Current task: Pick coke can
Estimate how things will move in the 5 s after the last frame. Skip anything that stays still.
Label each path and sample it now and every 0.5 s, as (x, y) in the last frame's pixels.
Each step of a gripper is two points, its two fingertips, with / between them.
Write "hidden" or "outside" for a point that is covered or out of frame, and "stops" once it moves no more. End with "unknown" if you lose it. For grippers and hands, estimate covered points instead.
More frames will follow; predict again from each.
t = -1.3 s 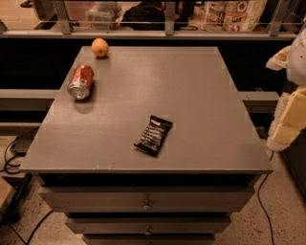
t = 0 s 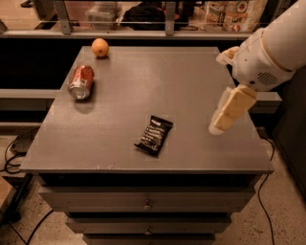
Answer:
robot gripper: (214, 131)/(217, 59) (183, 126)/(187, 67) (173, 125)/(178, 69) (157, 120)/(165, 67) (132, 110)/(141, 63) (109, 108)/(118, 65) (94, 105)/(105, 65) (83, 102)/(96, 63) (76, 98)/(91, 60) (74, 98)/(88, 61) (73, 99)/(85, 65)

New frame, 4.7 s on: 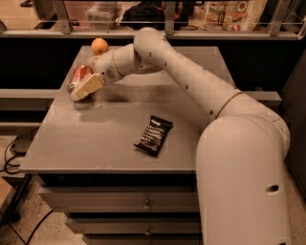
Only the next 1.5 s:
red coke can: (81, 82) (81, 81) (82, 71) (83, 62)
robot gripper: (74, 98)/(87, 62) (73, 97)/(85, 66) (75, 88)/(86, 57) (76, 79)/(87, 47)

